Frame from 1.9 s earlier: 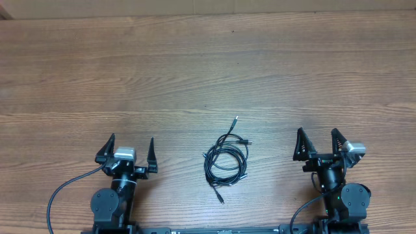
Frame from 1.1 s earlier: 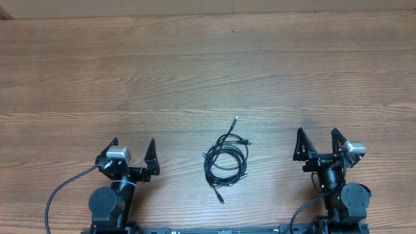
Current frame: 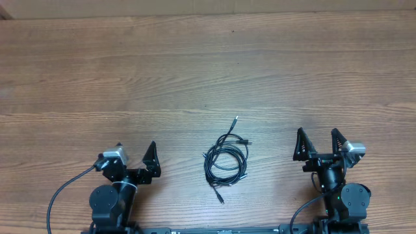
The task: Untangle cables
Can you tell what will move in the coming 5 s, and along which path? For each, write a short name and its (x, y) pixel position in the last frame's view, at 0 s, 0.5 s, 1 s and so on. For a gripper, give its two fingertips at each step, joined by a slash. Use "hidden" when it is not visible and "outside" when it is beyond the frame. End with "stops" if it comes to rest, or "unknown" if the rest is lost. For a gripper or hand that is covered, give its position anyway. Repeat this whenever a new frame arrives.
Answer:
robot's left gripper: (122, 145)/(153, 143) (128, 147)/(156, 144) (124, 143)/(155, 140) (123, 119)/(157, 116) (178, 117)/(209, 117) (199, 134)/(227, 125) (208, 139)/(236, 132) (211, 144)/(236, 141) (206, 147)/(228, 154) (211, 143)/(225, 155) (213, 143)/(227, 155)

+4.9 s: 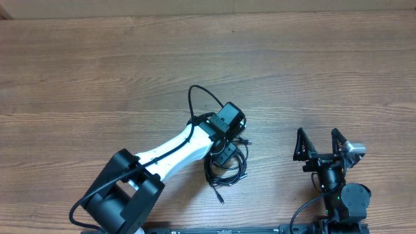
black tangled cable bundle: (226, 161) (228, 162) (219, 157) (208, 155) (209, 157) (209, 159) (210, 161) (210, 161) (210, 161) (215, 160) (223, 150)
robot's left gripper: (212, 143)/(226, 156) (220, 147)/(223, 149) (208, 141)/(209, 141) (185, 146)/(192, 142) (185, 142)/(199, 141) (185, 129)/(208, 139) (201, 121)/(214, 141) (211, 131)/(218, 152) (211, 137)/(217, 155) (215, 139)/(220, 151) (219, 143)/(219, 143)

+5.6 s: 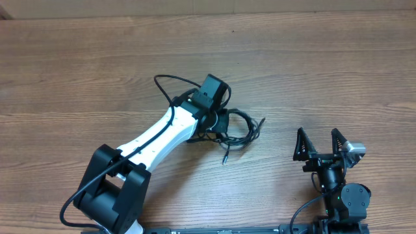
black tangled cable bundle: (231, 130) (216, 127) (218, 125) (226, 125) (231, 125) (231, 124) (231, 123) (231, 123) (231, 123) (227, 120) (223, 118)
robot's left gripper: (219, 124)/(219, 124) (202, 130)/(202, 130) (205, 134)/(205, 134) (217, 134)/(217, 134) (221, 136)/(221, 136) (224, 135)/(224, 135) (224, 136)/(224, 135) (224, 135)/(224, 135) (225, 135)/(225, 135) (222, 134)/(222, 134) (204, 119)/(204, 119)
robot's right gripper: (303, 131)/(334, 132) (303, 131)/(334, 132) (302, 131)/(333, 132) (277, 148)/(289, 142) (270, 152)/(284, 154) (245, 147)/(258, 144) (224, 147)/(235, 143) (226, 144)/(234, 143) (222, 143)/(230, 142) (223, 145)/(224, 145) (222, 149)/(222, 149)

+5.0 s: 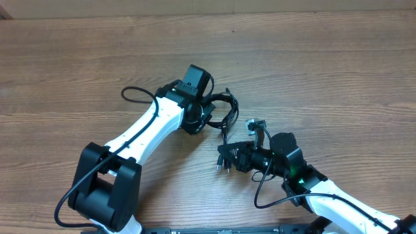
black tangled cable bundle: (223, 118) (223, 119) (226, 124) (228, 124) (228, 125) (229, 125) (235, 125) stops
robot's left gripper: (204, 119)/(204, 119) (203, 112)/(203, 112) (207, 111)/(207, 111) (210, 111)/(210, 111) (209, 113)/(210, 113) (211, 115)/(211, 114) (218, 119)/(218, 119) (215, 125)/(215, 125) (215, 128)/(215, 128) stops
robot's right gripper: (222, 149)/(222, 149) (234, 148)/(234, 148) (240, 138)/(240, 138) (233, 140)/(244, 141) (227, 139)/(248, 141) (228, 138)/(250, 140) (229, 140)/(251, 143) (228, 140)/(251, 145) (228, 140)/(250, 144) (223, 142)/(243, 144) (230, 146)/(231, 146)

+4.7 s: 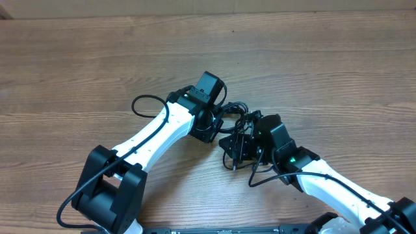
black tangled cable bundle: (235, 125) (231, 125) (225, 123) (236, 118) (244, 119) (247, 119) (246, 118) (241, 116) (235, 113) (231, 110) (232, 116)
robot's left gripper: (217, 129)/(217, 129) (212, 126)/(212, 125) (200, 113)/(200, 113) (220, 108)/(220, 108) (243, 116)/(243, 116) (245, 118)/(245, 118) (246, 118)/(246, 118) (230, 105)/(230, 105) (217, 103)/(217, 103) (212, 109)/(212, 108) (217, 125)/(217, 125)
robot's right gripper: (224, 145)/(236, 145) (230, 147)/(230, 147) (237, 152)/(237, 152) (247, 141)/(247, 141) (250, 126)/(250, 126) (249, 114)/(249, 114) (245, 111)/(249, 111) (233, 105)/(258, 108) (240, 116)/(265, 120) (233, 139)/(257, 144) (234, 141)/(257, 146)

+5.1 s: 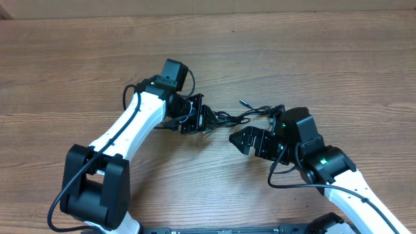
black tangled cable bundle: (233, 117) (234, 116) (233, 114) (232, 109) (232, 106) (231, 104) (232, 106) (228, 112) (217, 130) (209, 139) (206, 140)
robot's left gripper: (218, 125)/(218, 125) (217, 121)/(217, 121) (216, 120)/(216, 120) (215, 119)/(215, 119) (214, 118)/(214, 118) (215, 115)/(215, 115) (221, 116)/(221, 116) (213, 115)/(213, 115) (197, 116)/(197, 116) (185, 129)/(185, 129) (178, 136)/(178, 136)
robot's right gripper: (234, 141)/(257, 146) (234, 143)/(258, 150) (231, 128)/(256, 135) (232, 118)/(259, 126) (229, 108)/(256, 117) (220, 114)/(247, 116) (230, 110)/(243, 109) (235, 125)/(235, 125) (232, 151)/(232, 151) (223, 152)/(223, 152) (242, 140)/(242, 140)

